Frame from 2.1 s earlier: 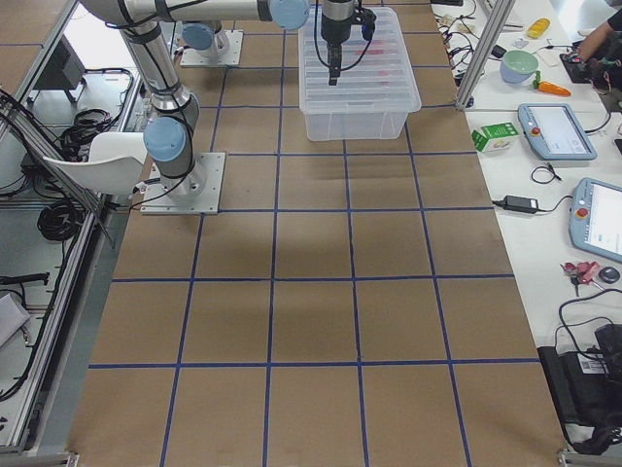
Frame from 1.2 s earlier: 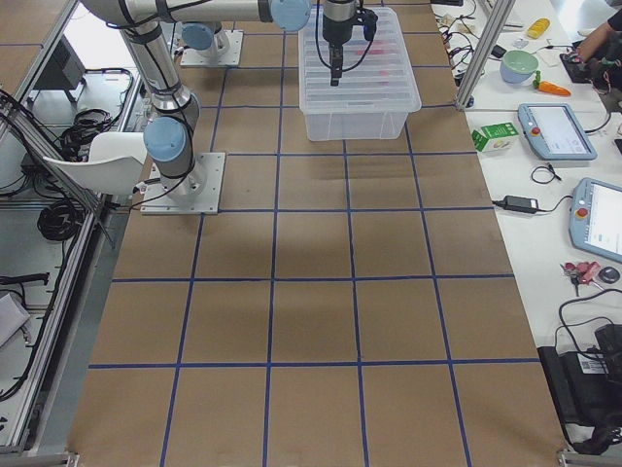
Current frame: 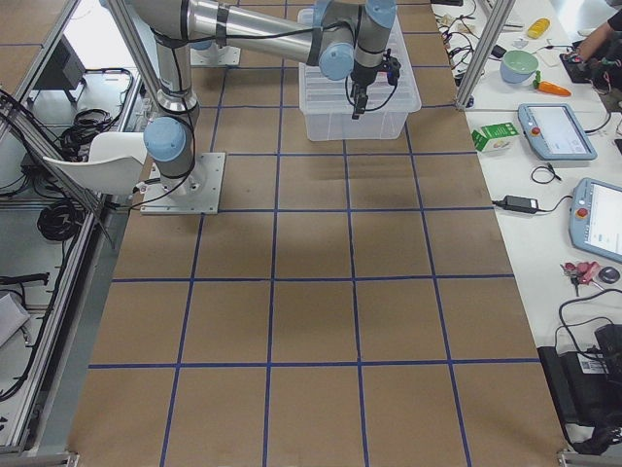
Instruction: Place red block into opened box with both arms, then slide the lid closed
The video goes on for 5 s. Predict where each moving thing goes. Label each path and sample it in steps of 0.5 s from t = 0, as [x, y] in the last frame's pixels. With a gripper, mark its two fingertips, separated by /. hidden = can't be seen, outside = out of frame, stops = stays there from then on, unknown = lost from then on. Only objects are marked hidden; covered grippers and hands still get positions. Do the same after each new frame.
clear plastic box lid: [355, 56] [355, 56] [355, 57] [356, 64] [357, 72] [359, 79] [360, 87] [360, 91] [361, 97] stops
robot's left gripper: outside outside outside outside outside outside outside outside [353, 1]/[351, 10] [350, 8]/[349, 18] [347, 13]/[346, 22]
robot's right gripper: [353, 97]/[355, 117] [358, 104]/[359, 124] [362, 110]/[364, 129] [365, 118]/[366, 138] [369, 128]/[368, 149] [371, 135]/[371, 157] [371, 146]/[372, 168] [373, 149]/[376, 170] [375, 155]/[378, 176] [374, 159]/[378, 181] [373, 151]/[377, 173]

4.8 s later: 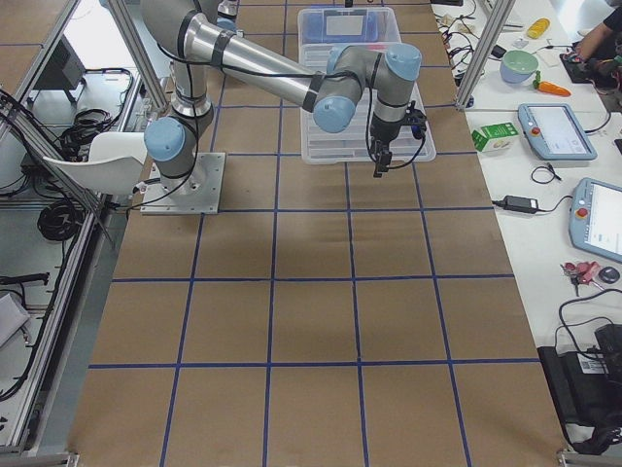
robot's left gripper: [348, 12]/[347, 21] [346, 13]/[345, 22] [345, 16]/[344, 20] outside/[348, 3] outside [351, 13]/[351, 18] [339, 41]/[339, 46] [334, 52]/[334, 56] [335, 51]/[335, 58] [341, 27]/[342, 39] outside/[340, 7]
robot's right gripper: [374, 154]/[377, 176] [370, 141]/[374, 163] [366, 129]/[369, 151] [367, 132]/[371, 154] [368, 135]/[372, 157] [369, 136]/[372, 158] [369, 136]/[371, 158] [369, 136]/[371, 158] [370, 135]/[372, 158] [370, 136]/[372, 158] [368, 144]/[370, 166]

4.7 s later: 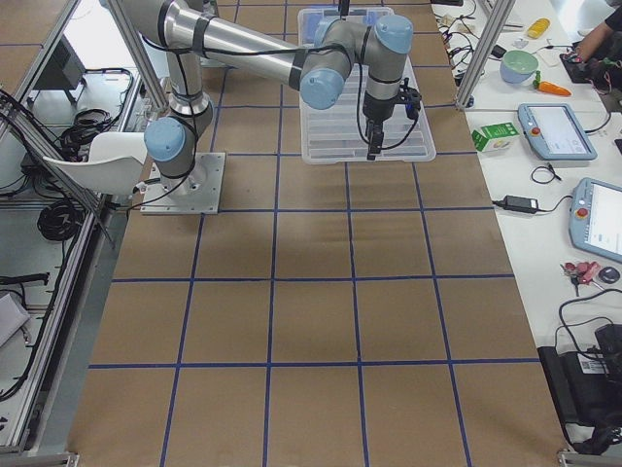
clear plastic box lid: [362, 100] [362, 100] [362, 100] [362, 100] [362, 100] [361, 98] [361, 92] [360, 84] [359, 75] [357, 66] [356, 61]
robot's left gripper: [340, 13]/[342, 25] outside/[338, 2] outside outside outside stops
robot's right gripper: [369, 137]/[371, 159] [369, 147]/[371, 169] [371, 156]/[372, 179] [369, 169]/[371, 192] [365, 168]/[365, 192] [362, 164]/[363, 187] [364, 156]/[367, 179] [365, 145]/[369, 167] [365, 133]/[368, 154] [364, 121]/[365, 141] [363, 113]/[363, 133]

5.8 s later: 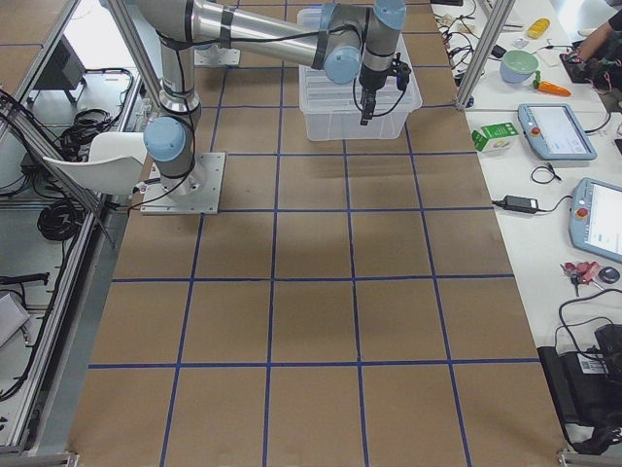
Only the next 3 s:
robot's right gripper: [363, 104]/[363, 124] [358, 79]/[357, 99] [335, 70]/[332, 90] [328, 63]/[326, 83] stops

